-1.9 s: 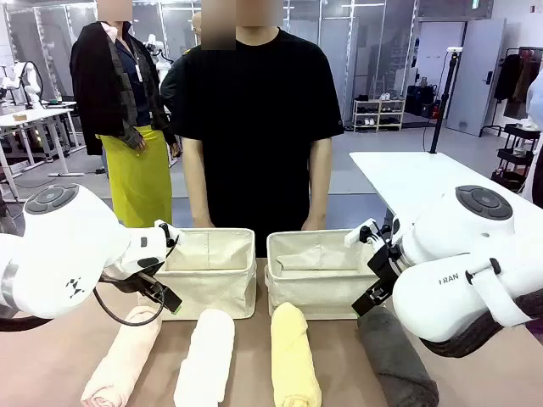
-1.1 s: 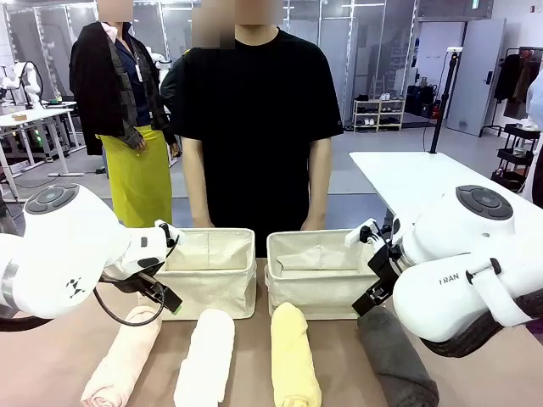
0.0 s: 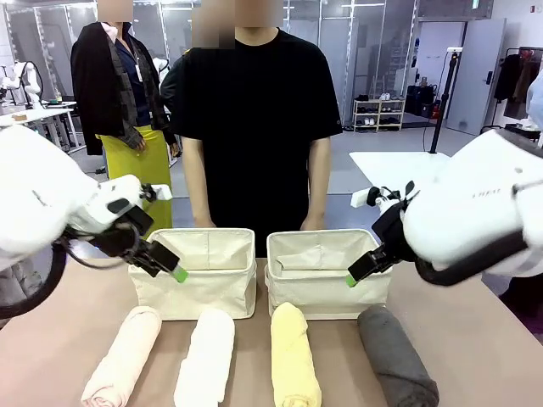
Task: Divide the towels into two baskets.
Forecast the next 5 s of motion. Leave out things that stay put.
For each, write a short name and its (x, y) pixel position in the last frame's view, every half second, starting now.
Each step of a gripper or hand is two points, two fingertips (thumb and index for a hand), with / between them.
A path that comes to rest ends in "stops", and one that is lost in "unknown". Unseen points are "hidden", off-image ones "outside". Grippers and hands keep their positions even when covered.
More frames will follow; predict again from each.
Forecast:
hand on the left: (215, 236)/(210, 248) (215, 236)/(210, 248) (214, 236)/(209, 248) (213, 236)/(208, 248) (213, 236)/(208, 248) (218, 236)/(213, 248) (228, 236)/(223, 249) (234, 236)/(229, 249) (228, 235)/(222, 248) (221, 233)/(216, 247) (216, 232)/(210, 246)
hand on the right: (301, 237)/(307, 250) (300, 237)/(306, 249) (300, 237)/(305, 249) (299, 237)/(305, 249) (300, 237)/(306, 249) (305, 227)/(312, 236) (324, 215)/(332, 231) (317, 218)/(327, 236) (315, 216)/(326, 235) (313, 214)/(324, 234) (311, 213)/(323, 233)
robot's left gripper: (183, 276)/(160, 271) (138, 236)/(135, 253) (10, 230)/(25, 252) outside stops
robot's right gripper: (376, 271)/(348, 282) (385, 257)/(370, 243) (493, 261)/(493, 227) outside outside outside outside outside outside outside/(537, 251) (478, 297)/(449, 278)

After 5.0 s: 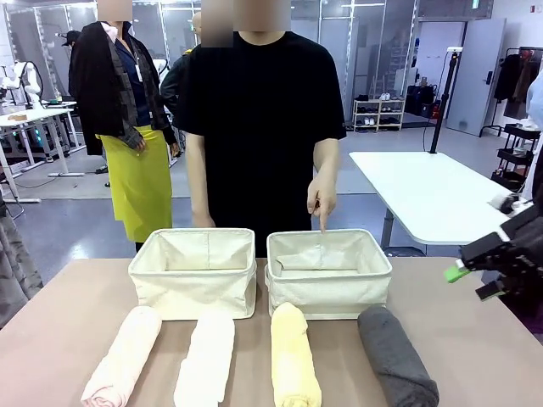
dark gray rolled towel: (397, 359) (397, 359) (397, 359) (396, 359) (395, 360) (389, 361) (389, 362) (398, 354) (406, 305) (377, 239) (358, 230)
robot's right gripper: (478, 297)/(449, 278) (435, 311)/(401, 303) (416, 329)/(378, 330) (415, 336)/(375, 340) (411, 353)/(372, 356) (391, 364)/(369, 365) (388, 363)/(372, 363) (389, 357)/(374, 361) (408, 308)/(401, 319) (366, 243)/(369, 255) (347, 231)/(350, 242)

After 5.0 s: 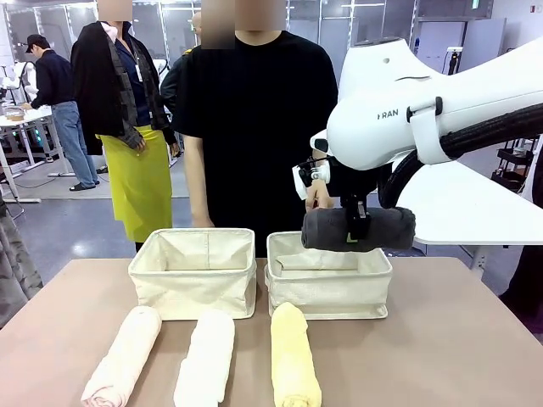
dark gray rolled towel: (358, 230) (348, 236) (336, 233) (325, 242) (322, 271) stops
hand on the right: (308, 213)/(321, 233) (308, 212)/(321, 233) (305, 212)/(317, 233) (304, 226)/(313, 240) (304, 235)/(311, 248) stops
robot's right gripper: (347, 231)/(350, 242) (341, 239)/(344, 249) (328, 236)/(331, 245) (315, 243)/(319, 255) (315, 238)/(321, 256) (316, 235)/(322, 256) (314, 235)/(321, 256) (314, 235)/(321, 256) (316, 218)/(321, 239) (360, 220)/(356, 230) (466, 266)/(471, 252)

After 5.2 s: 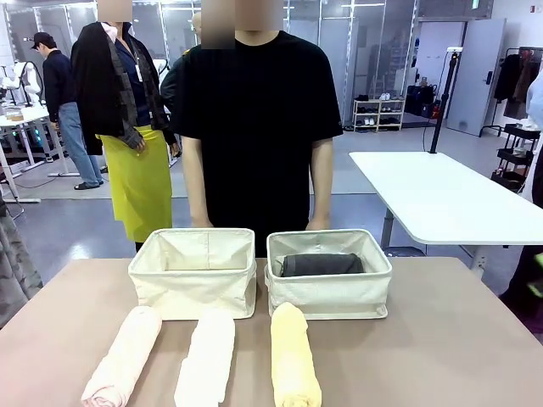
hand on the left: (213, 236)/(208, 248) (212, 236)/(207, 248) (213, 236)/(208, 248) (220, 235)/(215, 248) (227, 235)/(222, 248) (228, 235)/(223, 247) (212, 233)/(207, 246) (204, 233)/(199, 245) (204, 233)/(199, 246) (208, 234)/(203, 246) (211, 234)/(205, 247)
hand on the right: (306, 237)/(312, 249) (306, 237)/(312, 249) (302, 233)/(310, 242) (313, 221)/(324, 236) (318, 216)/(332, 236) (314, 216)/(328, 237) (311, 213)/(326, 236) (309, 212)/(324, 235) (307, 213)/(323, 236) (311, 213)/(325, 235) (313, 213)/(326, 235)
robot's right gripper: (526, 289)/(533, 264) outside outside outside outside outside (536, 313)/(531, 275) (404, 319)/(374, 288) (343, 334)/(303, 319) (330, 339)/(287, 333) (311, 343)/(269, 339)

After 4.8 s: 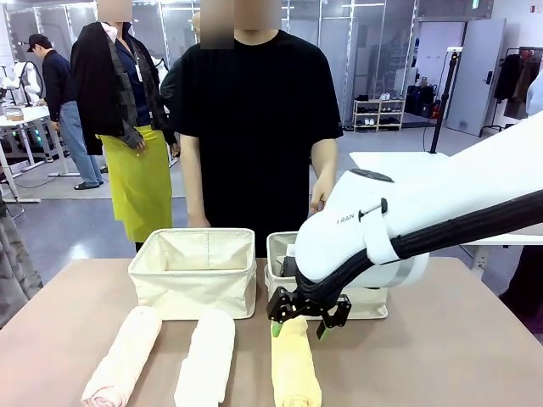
yellow rolled towel: (294, 359) (294, 359) (294, 359) (294, 359) (296, 355) (321, 320) (328, 240) (324, 232) (320, 228) (326, 247) (327, 258)
hand on the right: (313, 213)/(326, 235) (313, 213)/(326, 235) (313, 213)/(326, 235) (313, 214)/(326, 236) (313, 214)/(326, 236) (313, 214)/(326, 236) (313, 214)/(326, 236) (313, 214)/(326, 236) (311, 214)/(324, 236) (306, 221)/(316, 239) (301, 235)/(308, 248)
robot's right gripper: (316, 341)/(274, 336) (311, 353)/(269, 351) (298, 362)/(274, 362) (296, 360)/(276, 360) (296, 356)/(278, 358) (319, 313)/(302, 321) (323, 236)/(316, 248) (319, 231)/(315, 243) (315, 225)/(315, 238) (319, 247)/(323, 258) (319, 250)/(326, 266)

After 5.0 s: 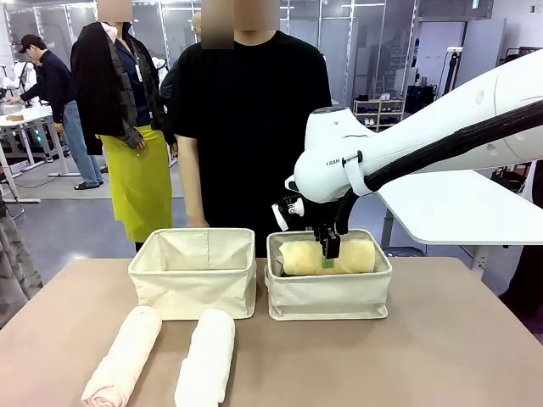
yellow rolled towel: (327, 258) (326, 270) (324, 283) (323, 287) stops
hand on the left: (209, 235)/(204, 248) (208, 235)/(203, 248) (208, 235)/(203, 248) (208, 235)/(203, 248) (208, 235)/(203, 248) (208, 235)/(203, 248) (209, 233)/(203, 244) (210, 230)/(202, 239) (210, 228)/(201, 236) (208, 227)/(199, 239) (205, 225)/(197, 243)
hand on the right: (301, 235)/(308, 248) (300, 236)/(307, 248) (299, 236)/(306, 249) (299, 237)/(305, 249) (299, 237)/(305, 249) (299, 237)/(305, 249) (299, 237)/(306, 249) (300, 237)/(307, 249) (303, 236)/(309, 249) (315, 236)/(321, 248) (326, 235)/(332, 248)
robot's right gripper: (319, 250)/(326, 266) (318, 244)/(326, 266) (318, 244)/(326, 266) (318, 244)/(326, 266) (322, 228)/(329, 250) (399, 231)/(398, 242) (509, 282)/(514, 270) outside outside stops

